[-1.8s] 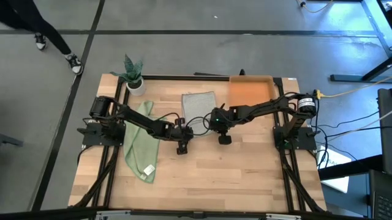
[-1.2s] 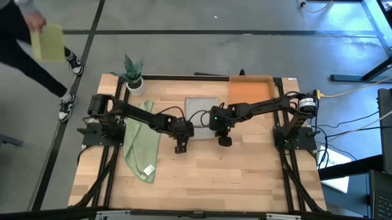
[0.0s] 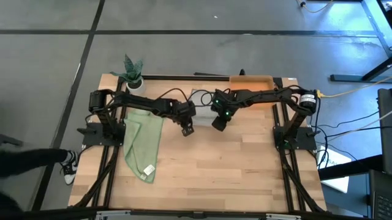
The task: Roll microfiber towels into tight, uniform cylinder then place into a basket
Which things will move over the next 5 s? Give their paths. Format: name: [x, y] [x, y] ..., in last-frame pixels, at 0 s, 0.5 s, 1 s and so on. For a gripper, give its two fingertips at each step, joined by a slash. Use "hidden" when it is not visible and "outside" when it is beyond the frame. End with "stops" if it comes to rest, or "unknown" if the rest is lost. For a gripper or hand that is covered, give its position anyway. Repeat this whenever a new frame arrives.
grey microfiber towel: [207, 108] [207, 113] [208, 113] [210, 115] [211, 118] [212, 119] [212, 119] [212, 114] [213, 111] stops
robot's left gripper: [190, 123]/[190, 123] [189, 133]/[189, 133] [191, 125]/[191, 125] [195, 132]/[195, 132] [195, 126]/[195, 126] [197, 131]/[197, 131] [199, 132]/[199, 132] [199, 125]/[199, 125] stops
robot's right gripper: [217, 127]/[217, 127] [218, 136]/[218, 136] [219, 123]/[219, 123] [223, 132]/[223, 132] [223, 126]/[224, 126] [226, 130]/[226, 129] [227, 128]/[227, 128] [228, 123]/[228, 123] [228, 119]/[228, 119] [226, 119]/[226, 118] [225, 120]/[226, 119]

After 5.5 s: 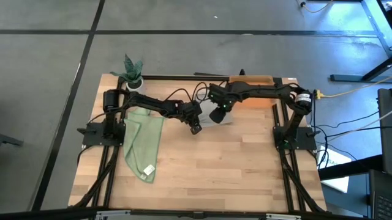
robot's left gripper: [198, 123]/[198, 123] [198, 123]/[198, 123] [198, 123]/[198, 123] [197, 122]/[198, 123] [199, 113]/[200, 115] [200, 123]/[201, 125] [196, 125]/[197, 127] stops
robot's right gripper: [219, 116]/[221, 112] [212, 125]/[214, 121] [213, 122]/[215, 119] [213, 122]/[215, 118] [213, 122]/[215, 118] [213, 122]/[215, 119] [212, 129]/[214, 126] [211, 130]/[211, 126] [215, 130]/[214, 126] [215, 127]/[214, 123] [214, 125]/[214, 125]

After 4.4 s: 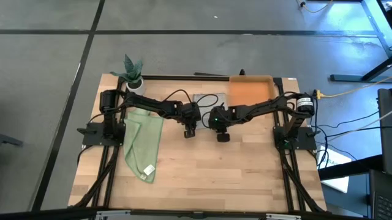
grey microfiber towel: [210, 111] [209, 110] [209, 110] [210, 116] [211, 124] stops
robot's left gripper: [196, 123]/[196, 126] [196, 124]/[196, 126] [197, 130]/[197, 132] [197, 127]/[197, 129] [196, 131]/[195, 133] [196, 132]/[196, 134] [202, 136]/[201, 139] [201, 128]/[200, 130] stops
robot's right gripper: [215, 128]/[215, 124] [214, 125]/[214, 124] [214, 126]/[214, 126] [214, 133]/[214, 133] [214, 138]/[214, 138] [216, 135]/[216, 135] [215, 135]/[215, 135] [215, 135]/[215, 135] [214, 135]/[215, 134] [211, 126]/[213, 124] [217, 135]/[217, 132]

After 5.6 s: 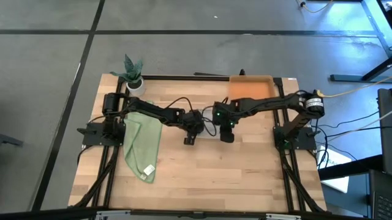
robot's left gripper: [200, 130]/[199, 132] [200, 130]/[199, 132] [200, 130]/[199, 132] [200, 130]/[199, 132] [200, 130]/[199, 132] [200, 130]/[199, 133] [200, 131]/[199, 133] [200, 131]/[199, 133] [200, 129]/[199, 131] [201, 122]/[201, 125] [201, 131]/[201, 134]
robot's right gripper: [220, 133]/[220, 129] [223, 128]/[223, 125] [224, 131]/[224, 128] [224, 137]/[225, 134] [220, 145]/[220, 142] [219, 145]/[218, 142] [217, 137]/[217, 133] [219, 131]/[220, 129] [222, 134]/[223, 132] stops

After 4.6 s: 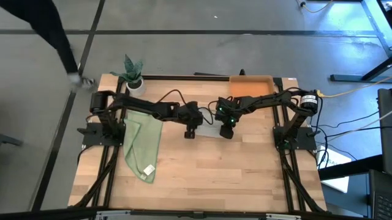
grey microfiber towel: [214, 123] [214, 123] [214, 123] [214, 123] [214, 123] [214, 123] [215, 124] [217, 127] [220, 129] [222, 131] [224, 133]
robot's left gripper: [202, 122]/[202, 125] [201, 132]/[200, 135] [199, 133]/[199, 136] [199, 133]/[199, 135] [199, 133]/[199, 135] [199, 133]/[199, 135] [199, 133]/[199, 135] [197, 130]/[196, 133] [198, 131]/[197, 133] [199, 135]/[199, 138] [203, 137]/[202, 140]
robot's right gripper: [222, 134]/[223, 131] [222, 134]/[222, 131] [219, 134]/[219, 131] [218, 140]/[217, 136] [218, 137]/[218, 134] [219, 135]/[218, 132] [218, 136]/[218, 136] [218, 140]/[218, 140] [218, 137]/[218, 137] stops

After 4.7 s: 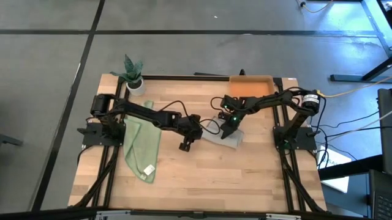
grey microfiber towel: [223, 132] [224, 134] [225, 136] [226, 137] [225, 137] [224, 144] [224, 144] [224, 145] [226, 145] [226, 143] [225, 142]
robot's left gripper: [201, 136]/[200, 139] [203, 138]/[202, 140] [207, 136]/[206, 139] [211, 137]/[210, 140] [210, 138]/[210, 138] [209, 140]/[209, 140] [208, 141]/[208, 141] [208, 142]/[208, 142] [212, 140]/[212, 140] [216, 136]/[216, 136] [216, 134]/[216, 134]
robot's right gripper: [222, 139]/[222, 139] [221, 140]/[221, 139] [221, 142]/[221, 142] [220, 142]/[220, 142] [220, 141]/[220, 141] [220, 144]/[221, 143] [220, 142]/[221, 141] [228, 138]/[229, 136] stops

